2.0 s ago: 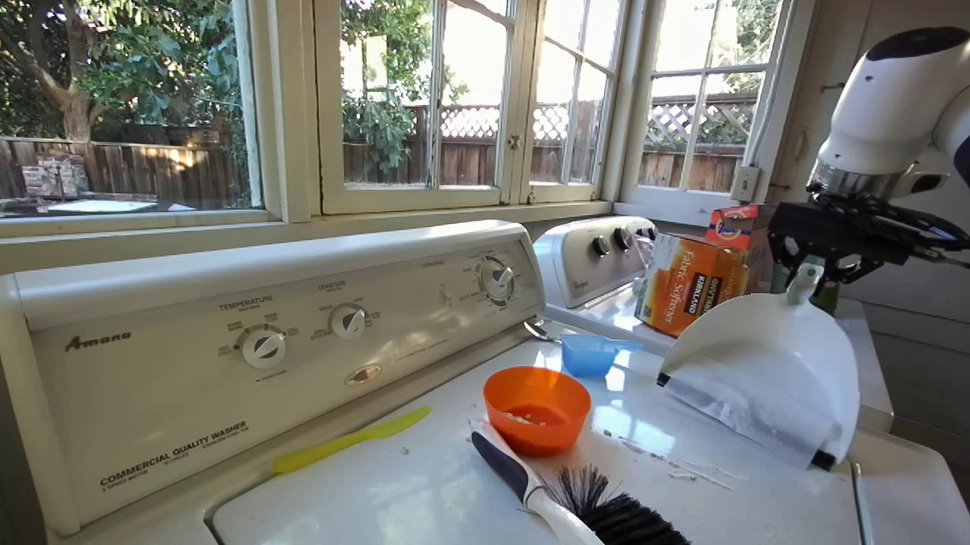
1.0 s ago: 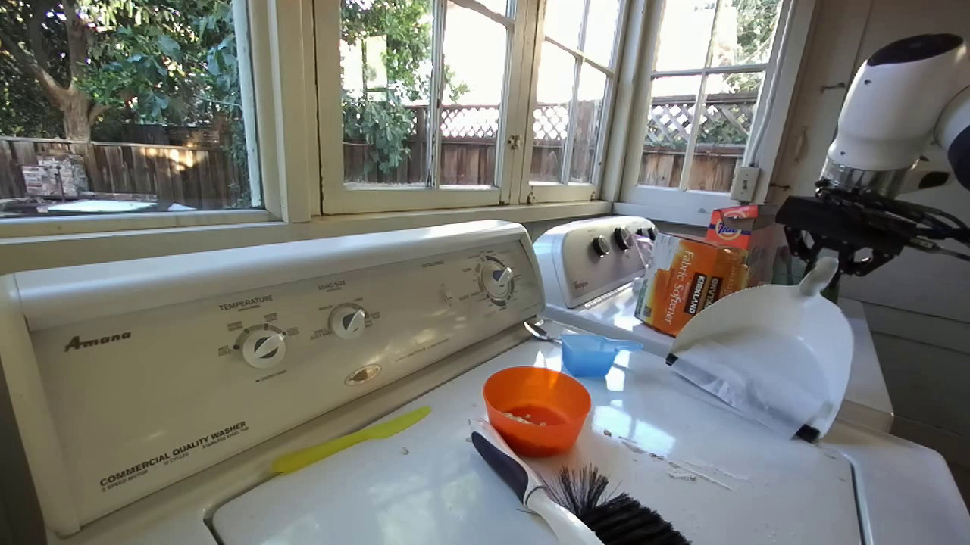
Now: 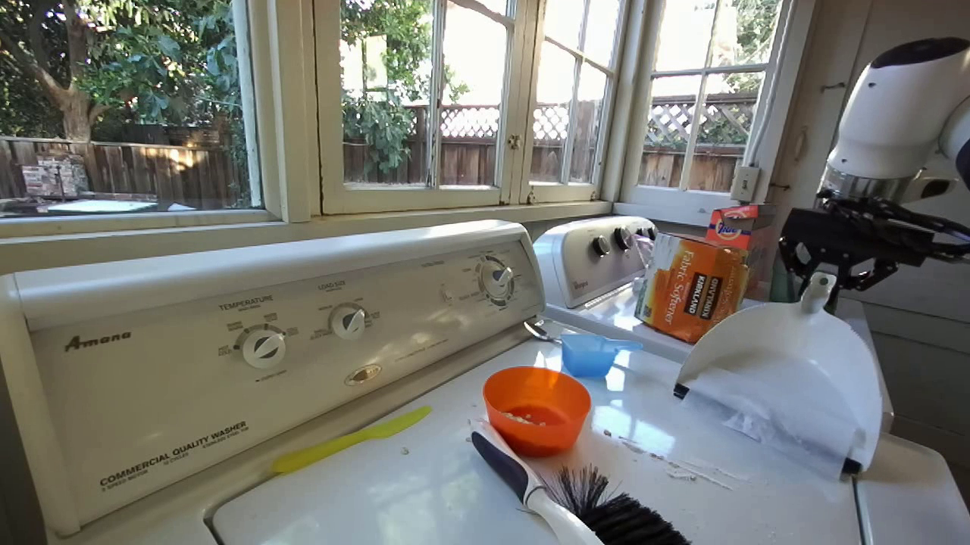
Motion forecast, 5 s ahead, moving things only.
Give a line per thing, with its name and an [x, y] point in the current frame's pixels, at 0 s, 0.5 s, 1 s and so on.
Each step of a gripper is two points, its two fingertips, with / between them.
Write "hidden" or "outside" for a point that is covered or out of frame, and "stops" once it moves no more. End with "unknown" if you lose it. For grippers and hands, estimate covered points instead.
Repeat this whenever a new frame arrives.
white dustpan: [787, 378] [785, 382] [783, 386] [772, 390] [756, 395] [747, 400] [740, 404] [740, 404] [747, 395] [752, 384] [755, 382]
gripper: [828, 300]/[803, 293] [830, 303]/[805, 296] [832, 306]/[806, 299] [827, 313]/[801, 304] [818, 318]/[793, 309] [804, 321]/[779, 312] [790, 322]/[765, 313] [782, 323]/[757, 314] [791, 315]/[766, 306] [800, 307]/[776, 299] [802, 306]/[778, 299]

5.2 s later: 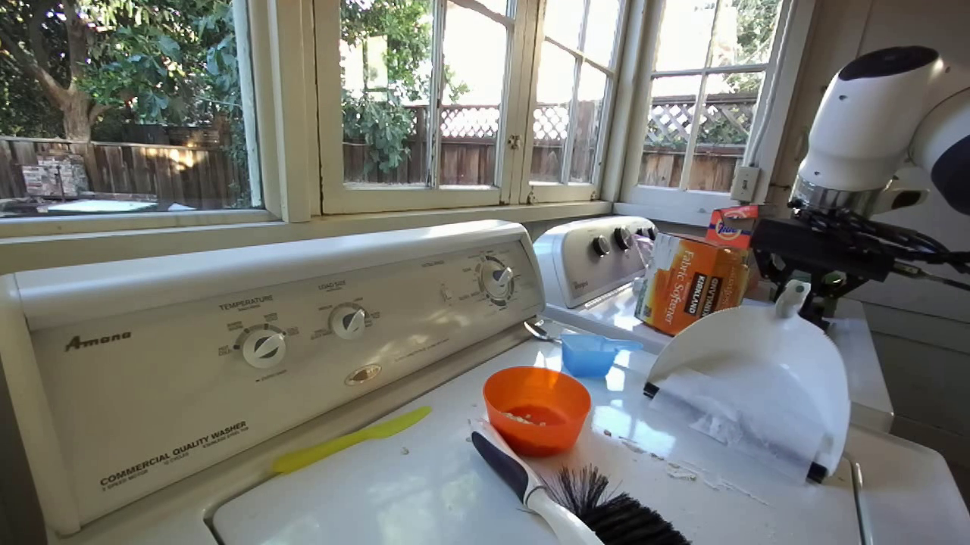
white dustpan: [756, 383] [767, 394] [761, 403] [765, 408] [768, 412] stops
gripper: [802, 307]/[778, 299] [804, 313]/[779, 307] [805, 327]/[780, 320] [808, 337]/[783, 330] [811, 348]/[785, 341] [810, 352]/[785, 345] [813, 351]/[779, 342] [827, 343]/[760, 326] [835, 311]/[767, 297] [839, 260]/[770, 250] [799, 235]/[732, 223]

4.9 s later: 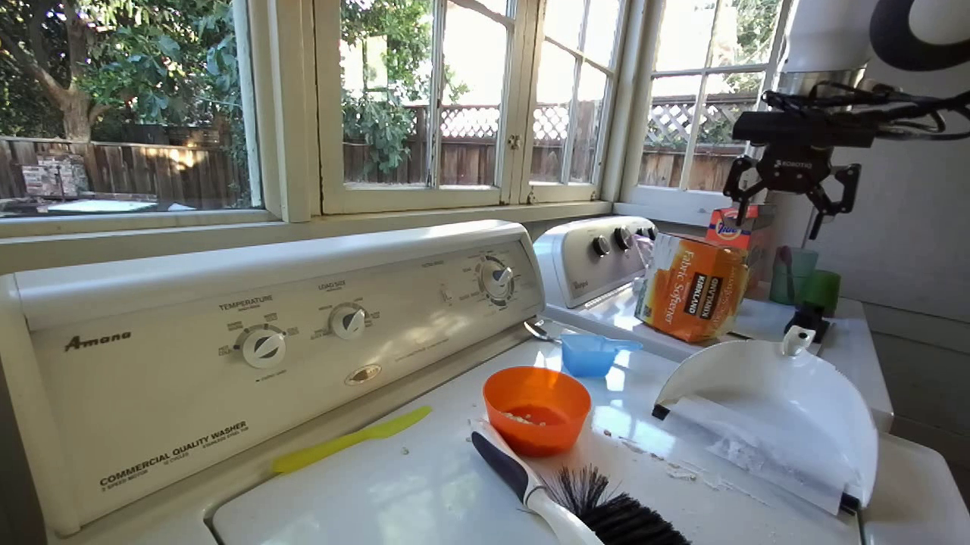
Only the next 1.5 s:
gripper: [811, 237]/[743, 226] [776, 235]/[708, 223] [771, 236]/[703, 224] [766, 225]/[699, 214]

